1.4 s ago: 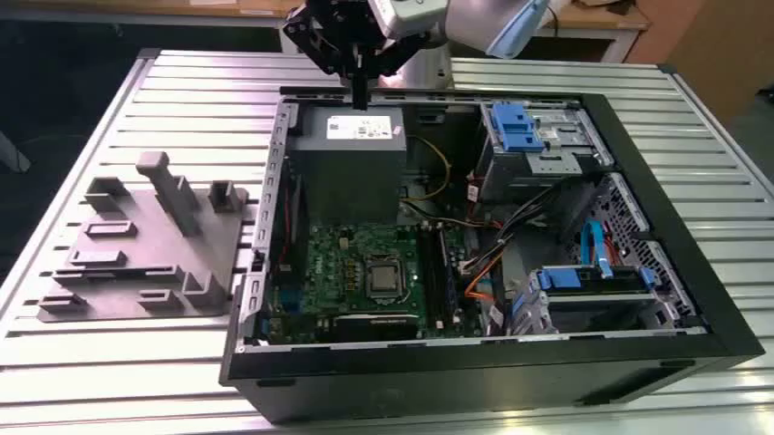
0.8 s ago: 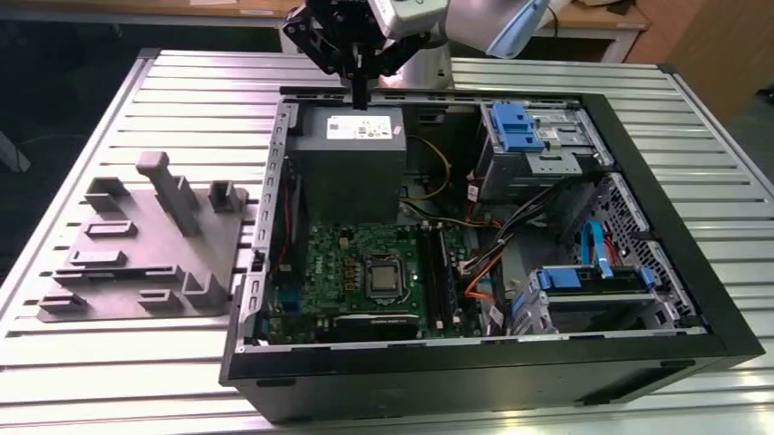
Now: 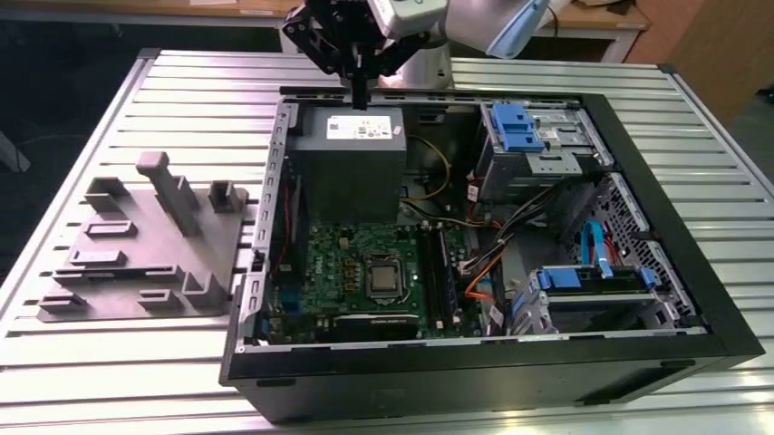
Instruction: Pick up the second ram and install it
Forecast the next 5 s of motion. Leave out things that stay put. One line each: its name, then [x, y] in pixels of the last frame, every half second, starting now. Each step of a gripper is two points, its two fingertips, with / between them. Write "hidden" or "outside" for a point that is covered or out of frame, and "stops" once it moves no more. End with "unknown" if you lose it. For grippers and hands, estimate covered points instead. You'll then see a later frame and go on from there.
gripper: [362, 113]/[361, 113] [354, 113]/[354, 113] [343, 114]/[343, 114] [332, 114]/[332, 114] [321, 114]/[321, 114] [308, 114]/[308, 114] [296, 115]/[296, 115] [283, 115]/[283, 115] [271, 117]/[271, 117] [258, 119]/[258, 119] [246, 121]/[246, 121]

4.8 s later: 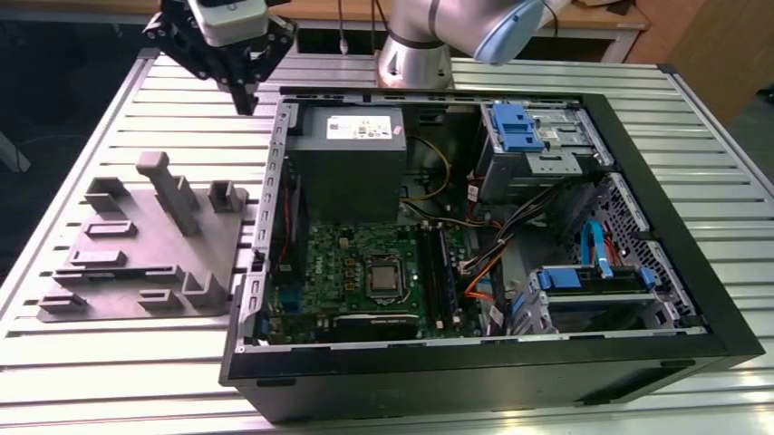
gripper: [250, 120]/[250, 120] [242, 123]/[241, 123] [237, 126]/[237, 126] [232, 131]/[232, 131] [226, 137]/[226, 137] [221, 143]/[221, 143] [216, 150]/[216, 150] [211, 155]/[211, 155] [205, 160]/[205, 160] [197, 166]/[197, 166] [188, 170]/[187, 170]

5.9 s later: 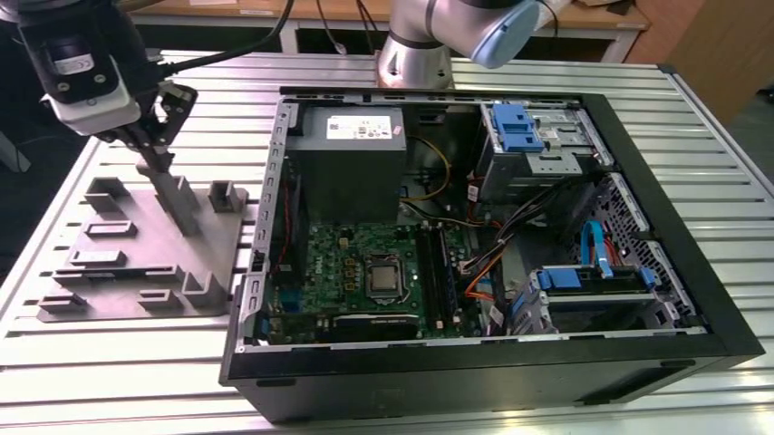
gripper: [170, 176]/[170, 176] [161, 180]/[161, 180] [151, 183]/[151, 183] [143, 187]/[143, 187] [137, 191]/[137, 191] [131, 197]/[130, 197] [124, 202]/[124, 202] [118, 209]/[117, 209] [111, 215]/[111, 215] [107, 220]/[107, 220] [105, 222]/[105, 222]

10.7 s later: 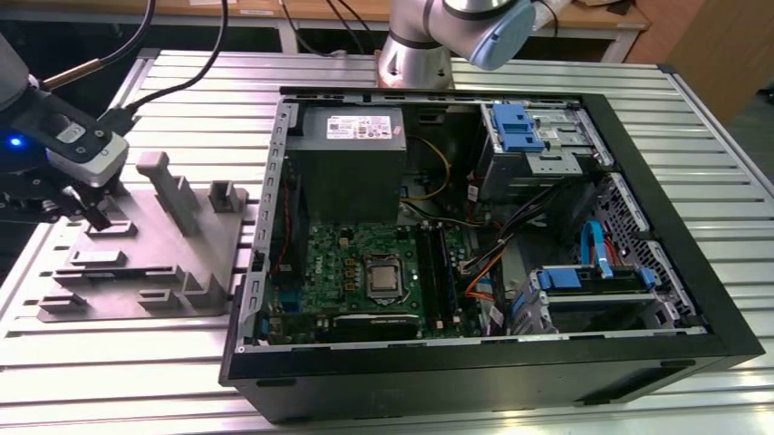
gripper: [110, 233]/[110, 234] [111, 236]/[111, 236] [112, 238]/[112, 238] [113, 240]/[113, 240] [115, 243]/[114, 243] [116, 245]/[116, 245] [117, 247]/[117, 247] stops

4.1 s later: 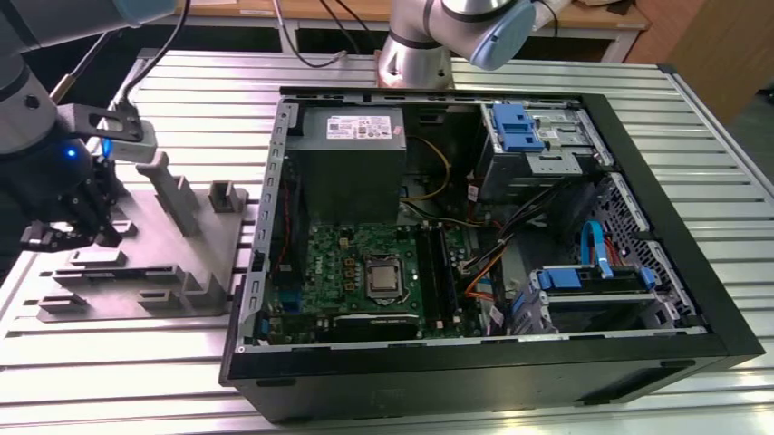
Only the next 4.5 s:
gripper: [119, 252]/[119, 252] [119, 252]/[119, 252] [118, 253]/[118, 253] [116, 258]/[116, 258] [115, 262]/[115, 263] [115, 266]/[115, 266] [115, 269]/[115, 270] stops

